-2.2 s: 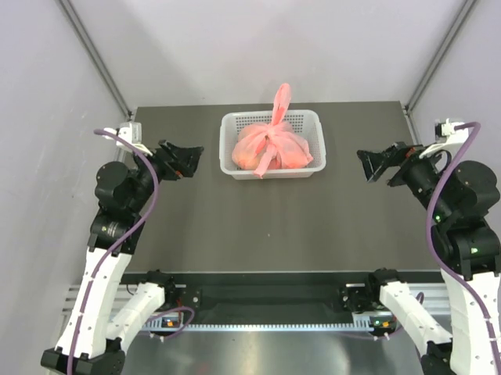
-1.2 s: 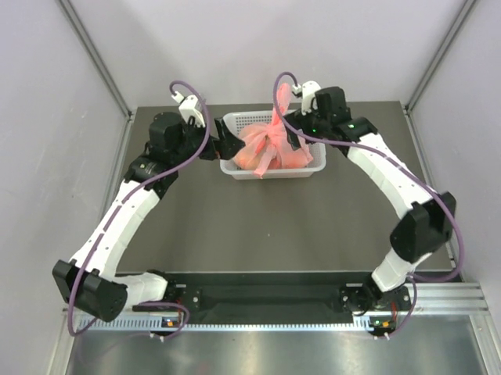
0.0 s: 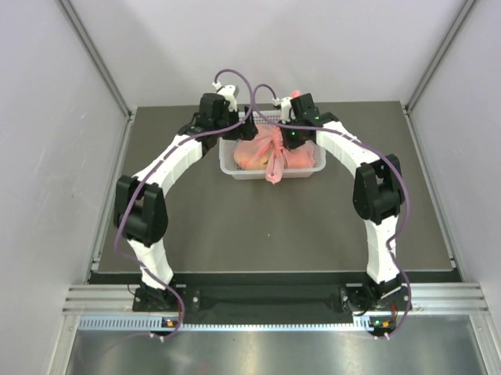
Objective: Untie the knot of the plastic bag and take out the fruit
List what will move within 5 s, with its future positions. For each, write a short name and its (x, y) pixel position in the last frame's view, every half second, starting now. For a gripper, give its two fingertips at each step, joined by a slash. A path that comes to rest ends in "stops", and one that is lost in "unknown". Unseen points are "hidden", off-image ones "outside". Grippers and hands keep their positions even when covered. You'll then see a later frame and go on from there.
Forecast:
peach with green leaf: (265, 162) (267, 163) (274, 163) (264, 162) (264, 162) (265, 162) (275, 159) (279, 160) (276, 164) stops
robot's left gripper: (234, 130)/(256, 131) (244, 136)/(263, 139) (257, 138)/(257, 138) (238, 140)/(238, 140) (242, 140)/(242, 140) (244, 140)/(244, 140) (237, 138)/(237, 138) (235, 136)/(235, 136) (237, 136)/(237, 136) (237, 137)/(237, 137) (233, 135)/(233, 135)
robot's right gripper: (285, 147)/(285, 147) (284, 144)/(285, 144) (288, 145)/(289, 145) (301, 141)/(317, 138) (267, 140)/(287, 128) (280, 145)/(280, 145) (323, 141)/(323, 141) (300, 139)/(322, 137) (276, 124)/(301, 117) (303, 137)/(306, 136) (338, 136)/(340, 136)

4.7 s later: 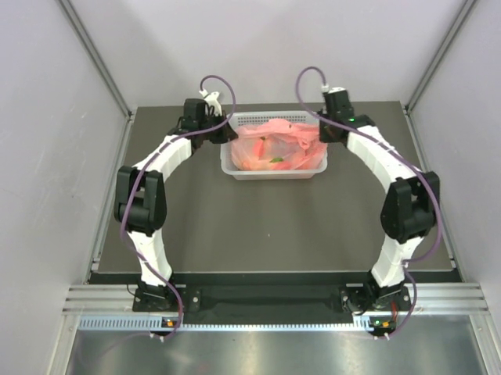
pink plastic bag: (279, 145) (279, 146) (276, 144) (278, 144) (277, 144) (274, 142) (257, 126) (263, 139) (265, 144) stops
white perforated basket: (274, 145) (274, 145) (274, 145) (274, 145) (274, 145) (273, 145) (265, 145) stops
small pineapple: (266, 145) (268, 144) (269, 143) (269, 143) (269, 143) hidden hidden hidden (257, 134) hidden (255, 135)
orange: (304, 162) (302, 159) (302, 159) (302, 159) (301, 160) (297, 159) (281, 144) (285, 155) (290, 156) hidden (293, 146)
peach with green leaf: (279, 164) (272, 164) (271, 165) (271, 165) (269, 164) (267, 162) (257, 149) (265, 163) (267, 164) (267, 164) (258, 162)
robot's left gripper: (236, 136)/(236, 136) (228, 132)/(238, 131) (254, 137)/(274, 140) (251, 137)/(275, 139) (257, 144)/(260, 144) (244, 129)/(244, 129) (229, 102)/(229, 102) (251, 130)/(251, 130) (255, 127)/(255, 127) (255, 128)/(255, 128) (244, 123)/(244, 123)
robot's right gripper: (324, 137)/(326, 137) (329, 139)/(332, 139) (312, 139)/(315, 140) (309, 140)/(312, 141) (311, 142)/(314, 143) (314, 136)/(317, 136) (316, 122)/(321, 122) (286, 132)/(307, 126) (267, 132)/(292, 122) (281, 137)/(299, 131) (320, 153)/(320, 153)

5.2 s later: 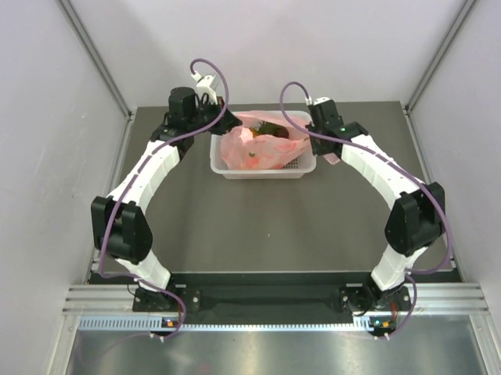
pink plastic bag: (267, 142) (268, 144) (268, 144) (267, 144) (263, 141) (255, 134) (246, 127) (239, 127) (241, 201) (240, 209) (242, 222)
small pineapple: (255, 135) (255, 136) (255, 136) (255, 136) (256, 135) (255, 132) (247, 130) (234, 134) (243, 204) (237, 210) (238, 219)
orange: (293, 146) (294, 143) (293, 144) (291, 145) (289, 145) (283, 140) (273, 134) (266, 136) (266, 202) (257, 201) (255, 203)
green round fruit: hidden hidden hidden hidden hidden hidden hidden (248, 152) hidden (250, 226) (253, 234)
dark plum: (281, 134) (281, 137) (281, 137) (280, 136) (279, 135) (279, 134) hidden hidden (248, 188) hidden hidden
peach with green leaf: (253, 160) (253, 161) (251, 162) (249, 162) (249, 160) (245, 161) (243, 160) hidden (243, 241) hidden (242, 259)
robot's left gripper: (240, 122)/(240, 122) (223, 106)/(242, 108) (239, 96)/(256, 108) (252, 118)/(264, 128) (250, 112)/(250, 112) (242, 81)/(242, 81) (236, 48)/(236, 48) (215, 69)/(215, 69) (223, 141)/(223, 141) (227, 159)/(227, 159) (243, 188)/(243, 188)
robot's right gripper: (319, 149)/(320, 149) (318, 156)/(318, 156) (312, 157)/(313, 156) (311, 157)/(312, 156) (311, 155)/(311, 155) (308, 147)/(308, 147) (300, 138)/(300, 138) (295, 155)/(296, 155) (295, 201)/(295, 201) (290, 202)/(298, 201) (295, 187)/(321, 181)

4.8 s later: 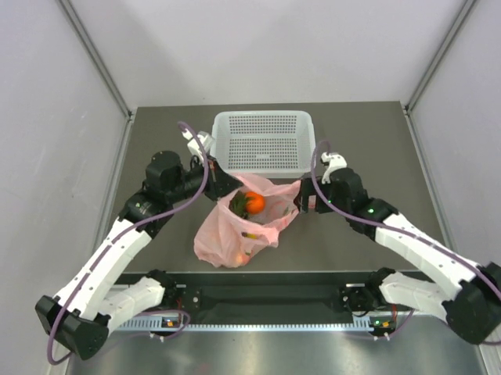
pink plastic bag: (243, 220) (241, 223) (244, 222) (244, 220) (243, 220) (240, 220) (242, 219) (247, 212) (251, 214) stops
small pineapple: (237, 216) (238, 223) (238, 224) (238, 226) (239, 223) (251, 208) (275, 194) (281, 163) (275, 169) (282, 124) (283, 133)
robot's left gripper: (243, 182)/(243, 182) (226, 190)/(231, 192) (210, 211)/(228, 212) (207, 220)/(227, 219) (206, 219)/(224, 218) (198, 209)/(220, 207) (202, 208)/(225, 207) (204, 204)/(228, 204) (207, 198)/(230, 199) stops
robot's right gripper: (295, 200)/(320, 196) (268, 204)/(291, 190) (241, 215)/(264, 203) (229, 210)/(252, 201) (240, 205)/(240, 205) (250, 197)/(250, 197) (289, 168)/(289, 168) (302, 128)/(302, 128) (294, 136)/(295, 136) (301, 89)/(301, 89) (291, 104)/(291, 104)

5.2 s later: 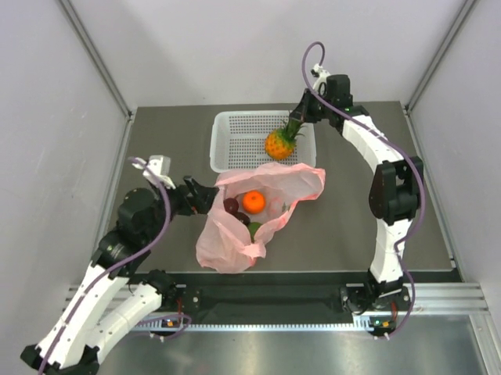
pink plastic bag: (252, 213) (253, 213) (257, 213) (264, 217) (267, 214) (265, 208) (259, 211) (250, 219) (249, 218) (247, 215) (247, 214)
small pineapple: (283, 141) (289, 147) (293, 149) stops
orange: (254, 202) (254, 202) (254, 202) hidden hidden hidden (276, 207) (285, 209) (278, 209) (269, 211) (266, 210)
robot's left gripper: (193, 186)/(218, 187) (170, 191)/(196, 184) (200, 204)/(224, 201) (229, 219)/(241, 218) (242, 198)/(242, 198) (244, 183)/(244, 183) (242, 193)/(242, 193) (221, 208)/(221, 208) (220, 213)/(220, 213) stops
robot's right gripper: (290, 116)/(290, 116) (282, 119)/(300, 120) (317, 96)/(345, 98) (349, 120)/(381, 120) (331, 177)/(357, 172) (292, 214)/(313, 206) (270, 216)/(288, 208) (245, 268)/(256, 253) (258, 223)/(282, 210) (260, 213)/(284, 202) (256, 213)/(279, 202)

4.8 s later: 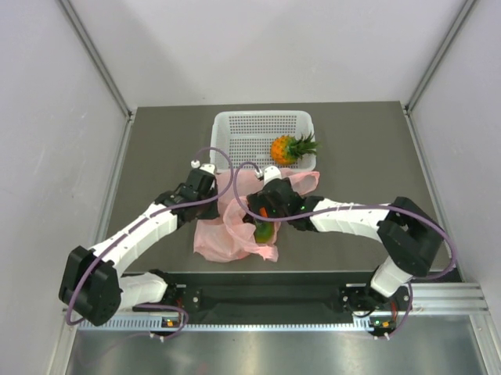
orange: (267, 210) (266, 210) (273, 211) (283, 201) (259, 138) (256, 150) (260, 154) (256, 156) stops
robot's right gripper: (255, 212)/(279, 201) (256, 209)/(276, 200) (266, 211)/(282, 202) (277, 195)/(289, 182) (249, 135)/(265, 127) (247, 152)/(262, 145) (249, 143)/(272, 133) (292, 151)/(319, 138) (275, 226)/(294, 207) (254, 242)/(270, 222) (250, 243)/(267, 224)

